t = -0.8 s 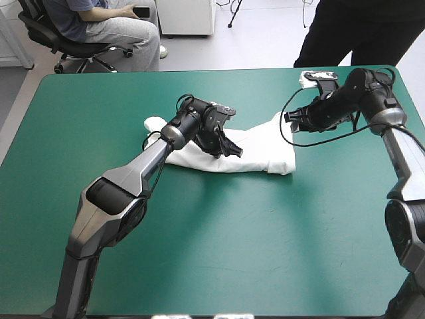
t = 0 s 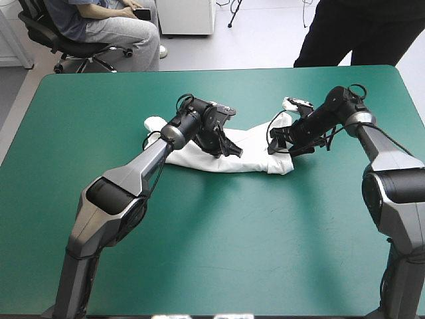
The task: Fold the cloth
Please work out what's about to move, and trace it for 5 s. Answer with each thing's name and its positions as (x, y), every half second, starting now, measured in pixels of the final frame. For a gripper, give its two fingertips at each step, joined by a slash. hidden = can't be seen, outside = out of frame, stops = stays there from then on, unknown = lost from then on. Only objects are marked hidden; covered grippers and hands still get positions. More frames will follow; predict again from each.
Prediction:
white cloth: (224, 147) (218, 145) (213, 142) (210, 140) (196, 141) (186, 142) (184, 142) (184, 142) (184, 142) (213, 141) (249, 139)
left gripper: (226, 156)/(217, 156) (226, 156)/(217, 156) (226, 156)/(217, 156) (219, 154)/(208, 154) (164, 182)/(151, 169) (135, 200)/(122, 179) (138, 201)/(126, 182) (138, 201)/(127, 182) (138, 201)/(127, 182) (139, 201)/(128, 183) (141, 200)/(130, 183)
right gripper: (271, 152)/(275, 145) (260, 144)/(263, 138) (249, 136)/(251, 131) (243, 132)/(244, 128) (209, 138)/(209, 133) (180, 143)/(180, 136) (197, 125)/(195, 117) (213, 145)/(212, 136) (207, 152)/(209, 145) (232, 151)/(234, 145) (266, 149)/(267, 143)

